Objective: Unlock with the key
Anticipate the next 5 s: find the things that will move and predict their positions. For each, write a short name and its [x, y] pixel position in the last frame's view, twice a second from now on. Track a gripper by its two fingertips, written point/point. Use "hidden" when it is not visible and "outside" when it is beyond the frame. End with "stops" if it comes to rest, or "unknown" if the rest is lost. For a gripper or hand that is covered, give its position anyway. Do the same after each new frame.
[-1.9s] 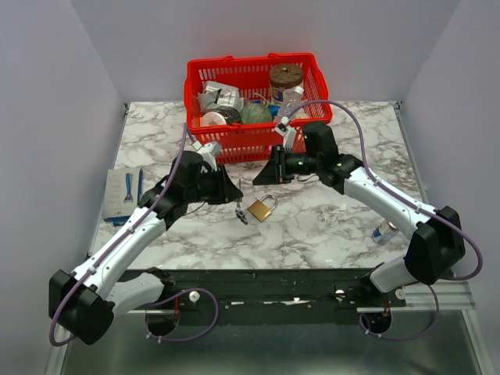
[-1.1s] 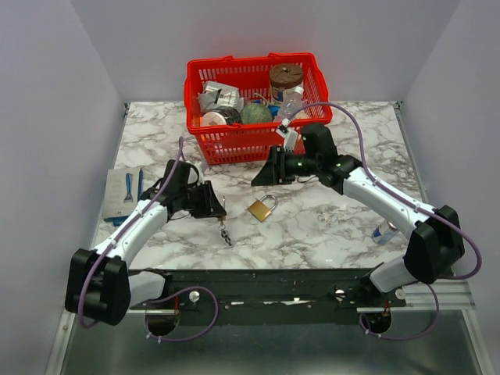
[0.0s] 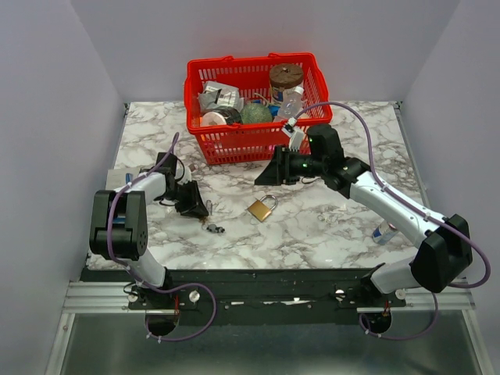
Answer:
small brass padlock: [206, 213] [183, 205] [175, 181] [173, 162] [173, 162] [173, 162] [173, 162] hidden hidden [173, 162] [173, 162]
key with dark figurine keychain: [214, 227] [187, 218] [174, 199] [173, 180] [173, 180] [173, 180] [173, 180] hidden hidden [173, 180] [173, 180]
robot's left gripper: [202, 215]/[207, 213] [179, 206]/[184, 205] [170, 184]/[176, 183] [168, 164]/[173, 164] [162, 164]/[177, 163] [145, 147]/[168, 142] [142, 151]/[166, 144] [159, 181]/[180, 173] [213, 190]/[233, 188] [218, 193]/[239, 191] [218, 193]/[239, 190]
robot's right gripper: [255, 182]/[264, 181] [256, 183]/[264, 182] [259, 182]/[270, 181] [265, 182]/[278, 180] [266, 175]/[282, 173] [270, 177]/[285, 174] [279, 185]/[296, 182] [293, 195]/[311, 194] [306, 208]/[320, 207] [311, 215]/[322, 213] [312, 217]/[319, 216]

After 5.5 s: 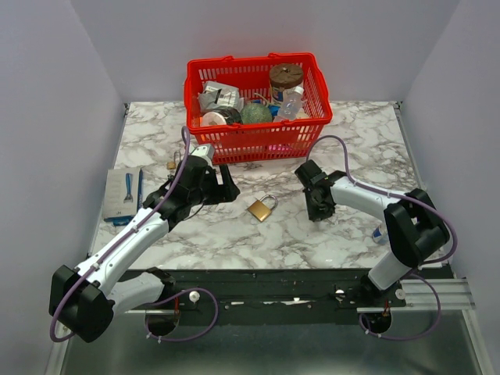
small silver keys on a ring: [326, 218] [328, 220] [329, 220] [329, 220] [328, 220] [318, 210] [296, 187] [283, 171] [280, 169] stops
robot's left gripper: [218, 193]/[239, 190] [218, 192]/[239, 190] [218, 193]/[239, 191] [218, 193]/[239, 191] [218, 193]/[239, 190] [220, 189]/[241, 187] [248, 184]/[264, 189] [264, 181]/[279, 188] [276, 174]/[290, 182] [276, 173]/[289, 180] [282, 176]/[282, 176]
robot's right gripper: [315, 219]/[321, 218] [316, 218]/[322, 217] [317, 215]/[323, 214] [320, 214]/[326, 213] [322, 213]/[322, 213] [315, 209]/[315, 209] [294, 183]/[294, 183] [281, 166]/[281, 166] stops

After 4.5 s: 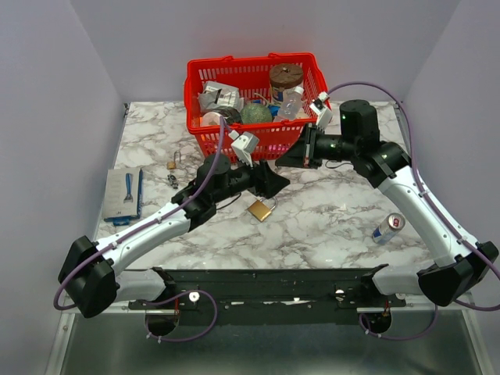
small silver keys on a ring: [277, 168] [278, 171] [275, 180] [281, 191] [281, 195] [282, 192] [289, 166] [278, 158] [268, 159] [265, 167] [265, 174]
robot's left gripper: [276, 173]/[289, 180] [282, 176]/[283, 176] [280, 187]/[280, 187] [287, 201]/[287, 201] [288, 204]/[288, 204] [285, 204]/[288, 207] [256, 170]/[267, 166] [262, 177]/[263, 157] [268, 178]/[268, 157] [271, 175]/[271, 167] [271, 172]/[271, 172]
robot's right gripper: [277, 162]/[277, 162] [277, 164]/[277, 164] [281, 167]/[284, 167] [281, 181]/[284, 178] [279, 189]/[280, 188] [279, 191]/[279, 191] [290, 158]/[290, 158] [275, 156]/[275, 156] [268, 160]/[268, 160] [263, 172]/[263, 172] [263, 179]/[263, 178]

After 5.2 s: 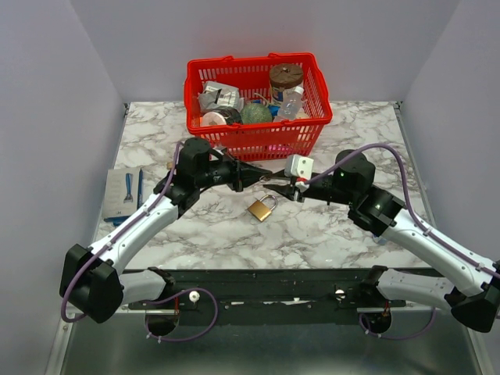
small silver keys on a ring: [266, 177] [262, 174] [252, 175] [253, 176] [256, 176] [256, 176] [256, 175] [256, 175] [259, 177] [279, 179] [301, 182]
robot's left gripper: [271, 172]/[271, 172] [271, 149]/[271, 149] [258, 160]/[258, 160] [260, 161]/[260, 161] [261, 158]/[261, 158] [261, 159]/[261, 159] [261, 158]/[261, 158] [261, 160]/[261, 160] [249, 157]/[263, 162] [228, 167]/[248, 170] [242, 195]/[261, 206]
robot's right gripper: [263, 185]/[264, 177] [267, 176]/[274, 166] [275, 178]/[278, 170] [265, 187]/[265, 179] [256, 189]/[258, 181] [254, 185]/[258, 177] [252, 183]/[256, 176] [253, 180]/[254, 177] [253, 182]/[253, 182] [277, 186]/[277, 186] [298, 186]/[298, 186]

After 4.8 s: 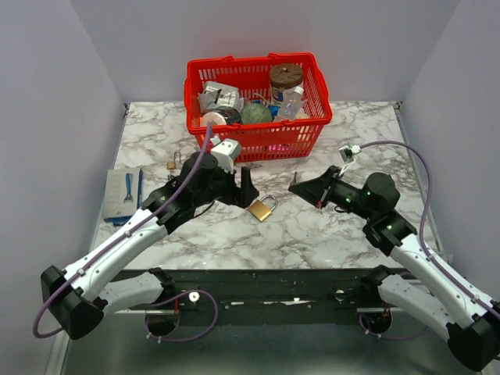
large brass padlock: [262, 208] [262, 208] [262, 208] [262, 208] [262, 208] [265, 209] [260, 206] [257, 195] stops
small silver keys on a ring: [294, 180] [312, 185] [313, 183] [313, 183] [313, 183] [305, 184] [287, 190] [268, 200] [264, 206] stops
robot's left gripper: [238, 185]/[258, 193] [246, 204]/[265, 217] [258, 204]/[274, 217] [252, 204]/[268, 218] [257, 205]/[269, 214] [260, 208]/[275, 212] [255, 210]/[270, 208] [252, 198]/[266, 191] [254, 196]/[267, 188] stops
robot's right gripper: [290, 186]/[290, 186] [308, 190]/[308, 190] [309, 188]/[309, 188] [309, 188]/[309, 188] [309, 188]/[309, 188] [303, 190]/[303, 190] [287, 197]/[287, 197] [269, 206]/[269, 206] [266, 213]/[266, 213] stops

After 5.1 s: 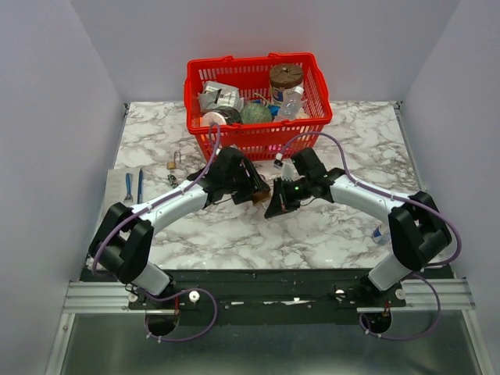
small silver keys on a ring: [265, 209] [266, 209] [267, 209] [266, 208] [266, 207] [265, 207] [264, 205] [263, 204] [263, 201] [263, 199] [263, 197]
robot's left gripper: [255, 196]/[268, 188] [255, 196]/[268, 188] [255, 196]/[268, 188] [255, 196]/[268, 188] [255, 196]/[268, 188] [255, 196]/[268, 188] [254, 194]/[267, 186] [253, 193]/[267, 185] [253, 191]/[267, 183] [254, 188]/[267, 180] [255, 186]/[268, 178]
robot's right gripper: [266, 216]/[266, 216] [268, 216]/[268, 216] [268, 215]/[268, 215] [268, 215]/[268, 215] [268, 214]/[268, 214] [267, 214]/[267, 214] [266, 211]/[266, 211] [265, 210]/[265, 210] [264, 207]/[264, 207] [265, 204]/[265, 204] [265, 201]/[265, 201]

